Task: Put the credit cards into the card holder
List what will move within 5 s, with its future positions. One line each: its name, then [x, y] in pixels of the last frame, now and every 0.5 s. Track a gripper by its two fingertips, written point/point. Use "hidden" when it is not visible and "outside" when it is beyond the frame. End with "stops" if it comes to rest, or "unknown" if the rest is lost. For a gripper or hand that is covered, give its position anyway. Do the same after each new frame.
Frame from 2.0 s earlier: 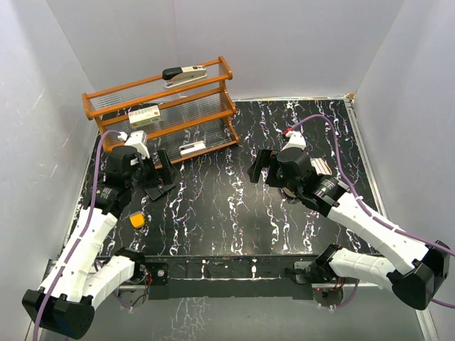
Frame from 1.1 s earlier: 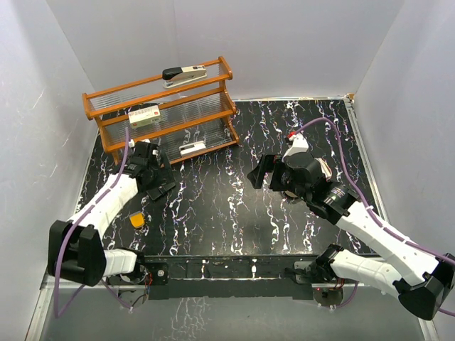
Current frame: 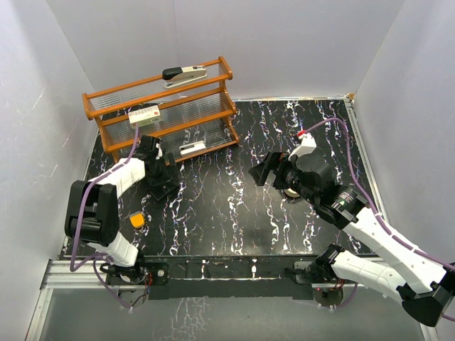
black card holder: [162, 187] [197, 194] [215, 207] [218, 207] [227, 206] [227, 206] [230, 206] [237, 205] stops
robot's left gripper: [159, 188]/[179, 182] [193, 195]/[210, 189] [203, 202]/[218, 199] [197, 206]/[211, 205] [216, 218]/[222, 216] [208, 201]/[222, 199] [215, 207]/[223, 206] [224, 216]/[225, 215] [224, 216]/[226, 215] [219, 213]/[224, 210] [219, 214]/[224, 211]
robot's right gripper: [250, 169]/[274, 170] [252, 169]/[277, 170] [255, 171]/[280, 173] [257, 175]/[280, 177] [254, 188]/[272, 189] [247, 196]/[260, 198] [244, 198]/[256, 201] [244, 204]/[254, 206] [239, 201]/[247, 202] [238, 201]/[243, 200] [236, 200]/[241, 199]

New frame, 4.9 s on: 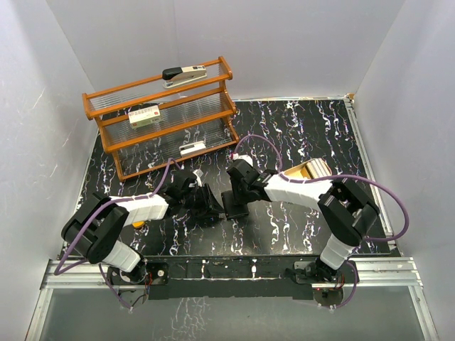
black card holder: [235, 204] [235, 204] [236, 205] [236, 207] [236, 207] [235, 207] [236, 206] [230, 209] [227, 210] stops
robot's right gripper: [236, 200]/[241, 200] [238, 200]/[241, 199] [240, 200]/[243, 200] [237, 200]/[239, 200] [234, 205]/[242, 204] [239, 203]/[242, 202] [243, 203]/[244, 203] [233, 205]/[235, 205] [234, 206]/[236, 206] [244, 206]/[246, 206] [227, 206]/[237, 205]

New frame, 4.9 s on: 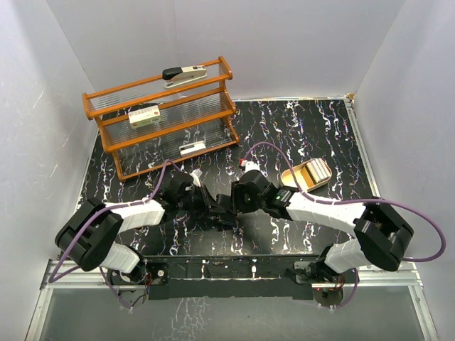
robot's right gripper: [229, 207]/[238, 205] [227, 206]/[235, 205] [239, 212]/[243, 211] [226, 206]/[237, 205] [225, 211]/[234, 211] [227, 211]/[230, 210] [229, 209]/[230, 209] [250, 209]/[252, 209] [230, 203]/[239, 203] [235, 212]/[241, 211] [238, 206]/[240, 206]

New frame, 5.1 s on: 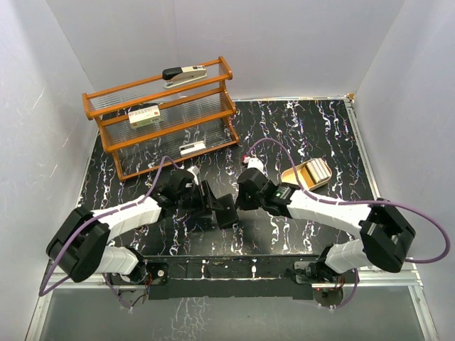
black card holder: [226, 211] [223, 211] [221, 211] [226, 209] [232, 210] [237, 210] [238, 209] [237, 210] [235, 211] stops
robot's left gripper: [212, 212]/[222, 208] [202, 205]/[216, 199] [201, 211]/[214, 206] [202, 215]/[216, 210] [210, 215]/[222, 210] [222, 213]/[228, 209] [225, 213]/[227, 211] [222, 214]/[223, 214] [218, 217]/[219, 217] stops
robot's right gripper: [237, 203]/[239, 202] [224, 195]/[226, 195] [236, 195]/[238, 195] [256, 204]/[258, 204] [260, 209]/[262, 209] [260, 211]/[262, 211] [258, 211]/[260, 211] [251, 204]/[262, 204] [230, 202]/[246, 201] [219, 210]/[236, 210] [219, 212]/[235, 212]

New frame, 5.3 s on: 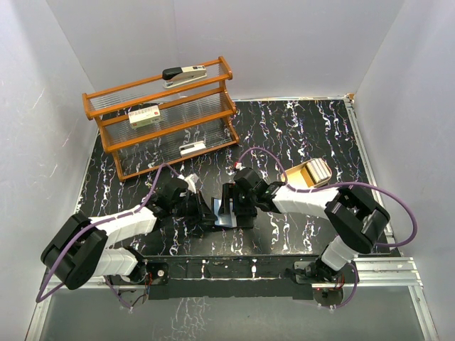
robot's right gripper: [220, 212]/[235, 212] [230, 209]/[246, 208] [241, 203]/[257, 202] [224, 204]/[239, 203] [218, 206]/[232, 206] [219, 207]/[234, 206] [220, 206]/[235, 205] [223, 206]/[239, 205] [241, 209]/[256, 207] [237, 201]/[247, 201] [223, 201]/[237, 201]

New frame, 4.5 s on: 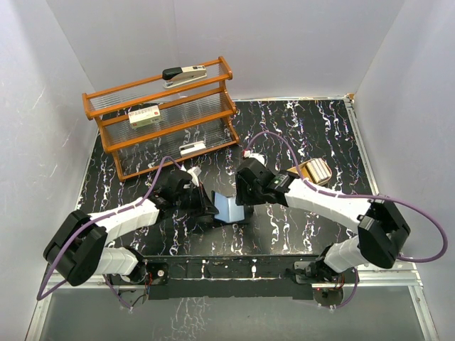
robot's left gripper: [217, 212]/[218, 211] [216, 211]/[218, 211] [210, 216]/[211, 216] stops
robot's right gripper: [237, 201]/[247, 201] [223, 201]/[237, 201] [227, 209]/[240, 208] [234, 193]/[249, 190] [282, 165]/[298, 163] [300, 167]/[318, 162] [307, 173]/[323, 168] [310, 171]/[323, 167] [313, 169]/[321, 166] [314, 168]/[319, 166] [316, 166]/[319, 165]

